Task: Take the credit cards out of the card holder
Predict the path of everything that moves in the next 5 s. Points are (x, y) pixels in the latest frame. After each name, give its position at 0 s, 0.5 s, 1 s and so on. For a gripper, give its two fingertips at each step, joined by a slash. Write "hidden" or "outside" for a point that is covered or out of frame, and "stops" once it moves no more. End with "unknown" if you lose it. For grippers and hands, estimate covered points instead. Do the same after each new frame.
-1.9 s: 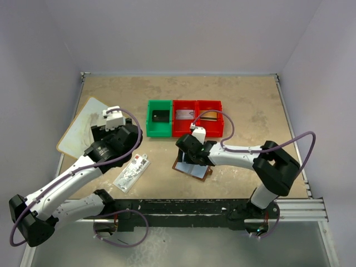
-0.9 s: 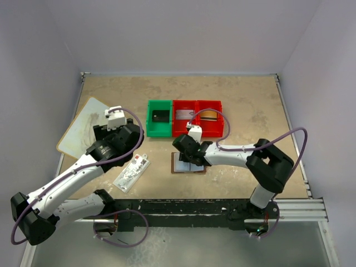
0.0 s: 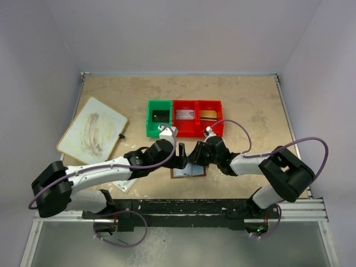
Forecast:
left gripper: (184, 166)/(184, 152) (186, 171)/(187, 161) (188, 173)/(190, 165) (188, 173)/(192, 166) (189, 173)/(193, 166) (187, 173)/(192, 166) (187, 172)/(191, 165) (189, 170)/(192, 164) (191, 170)/(196, 164) stops
right gripper: (188, 160)/(195, 164) (188, 159)/(195, 164) (186, 157)/(193, 162) (185, 154)/(192, 159) (183, 152)/(189, 158) (185, 154)/(190, 159) (186, 156)/(192, 160) (187, 157)/(193, 161) (188, 156)/(195, 160) (190, 155)/(196, 160) (192, 156)/(197, 160)

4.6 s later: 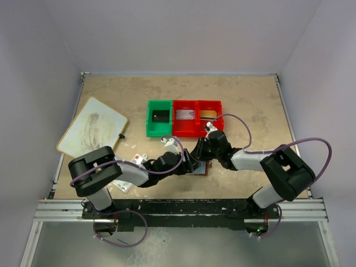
brown card holder: (191, 165) (191, 165) (192, 165) (194, 166) (201, 166) (206, 165) (206, 165) (205, 164) (205, 164) (205, 164) (202, 163)
left gripper: (194, 171)/(199, 164) (192, 170)/(198, 164) (195, 171)/(200, 165) (198, 172)/(203, 166) (203, 171)/(208, 165) (212, 174)/(216, 168) (214, 177)/(219, 173) (200, 165)/(203, 158) (191, 161)/(195, 156) (192, 162)/(196, 157) (190, 170)/(193, 166)
right gripper: (191, 155)/(197, 160) (192, 156)/(197, 160) (194, 157)/(202, 162) (196, 157)/(204, 162) (200, 155)/(207, 162) (208, 153)/(215, 160) (211, 154)/(217, 160) (204, 158)/(211, 163) (201, 159)/(209, 163) (201, 155)/(209, 160) (198, 157)/(206, 161)

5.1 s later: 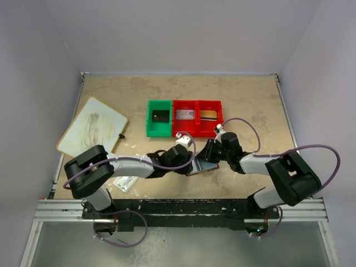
left gripper: (189, 172)/(192, 168) (187, 175)/(190, 169) (191, 174)/(195, 169) (191, 174)/(195, 169) (191, 174)/(195, 169) (191, 174)/(195, 169) (191, 174)/(195, 169) (193, 173)/(196, 168) (197, 171)/(200, 167) (194, 171)/(197, 167) (193, 171)/(197, 167)
right gripper: (197, 157)/(205, 161) (198, 159)/(207, 163) (199, 162)/(207, 166) (199, 164)/(209, 168) (200, 164)/(210, 168) (201, 165)/(211, 169) (204, 165)/(213, 169) (205, 165)/(213, 169) (204, 165)/(212, 169) stops

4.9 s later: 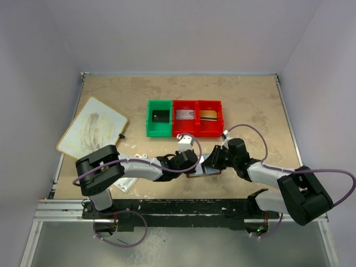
silver card with black stripe: (210, 164) (209, 164) (208, 163) (207, 160) (206, 156) (205, 150) (203, 143) (194, 131) (182, 117) hidden hidden
left gripper: (194, 171)/(197, 167) (193, 171)/(196, 167) (192, 171)/(196, 167) (192, 171)/(196, 167) (192, 172)/(195, 167) (186, 164)/(189, 158) (147, 141)/(164, 137) (112, 127)/(143, 124) (101, 129)/(132, 121) (96, 130)/(129, 121) (96, 130)/(129, 121)
right gripper: (202, 164)/(211, 167) (203, 163)/(211, 167) (201, 163)/(211, 167) (201, 161)/(210, 165) (206, 155)/(211, 158) (208, 149)/(211, 152) (207, 143)/(209, 146) (197, 131)/(199, 134) (183, 117)/(185, 120) (180, 117)/(181, 120) (178, 117)/(180, 120)

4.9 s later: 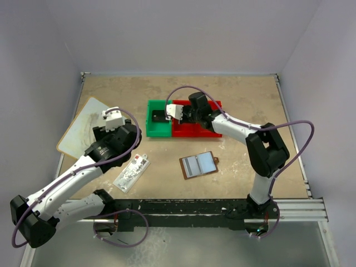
left gripper: (96, 130)/(129, 121) (96, 130)/(129, 121) (96, 130)/(129, 121) (97, 130)/(130, 121) (97, 130)/(130, 121) (97, 130)/(130, 121) (98, 129)/(131, 121) (98, 129)/(131, 121) (98, 129)/(131, 121) (98, 129)/(131, 121) (110, 135)/(139, 127)
right gripper: (179, 117)/(180, 120) (178, 117)/(179, 120) (177, 116)/(178, 120) (178, 115)/(179, 121) (182, 108)/(181, 115) (189, 128)/(196, 129) (188, 150)/(199, 149) (186, 166)/(195, 164) (184, 167)/(192, 166) (183, 168)/(190, 167) (182, 169)/(189, 168)

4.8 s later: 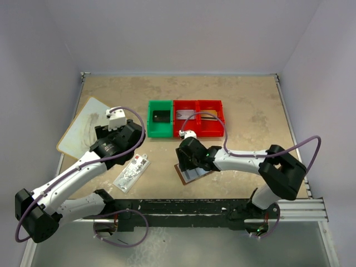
left gripper: (98, 129)/(131, 121) (135, 150)/(155, 142) (171, 172)/(178, 163) (181, 179)/(187, 172) (189, 178)/(194, 171) (200, 175)/(206, 168) (196, 172)/(201, 163) (183, 172)/(186, 164) (181, 175)/(183, 167) (184, 177)/(187, 168) (187, 177)/(189, 169)
right gripper: (182, 170)/(189, 169) (182, 166)/(189, 167) (182, 162)/(190, 165) (182, 162)/(190, 165) (184, 161)/(191, 164) (193, 152)/(201, 159) (193, 152)/(201, 158) (186, 159)/(195, 163) (186, 164)/(195, 167) (191, 166)/(199, 169) (194, 167)/(203, 170)

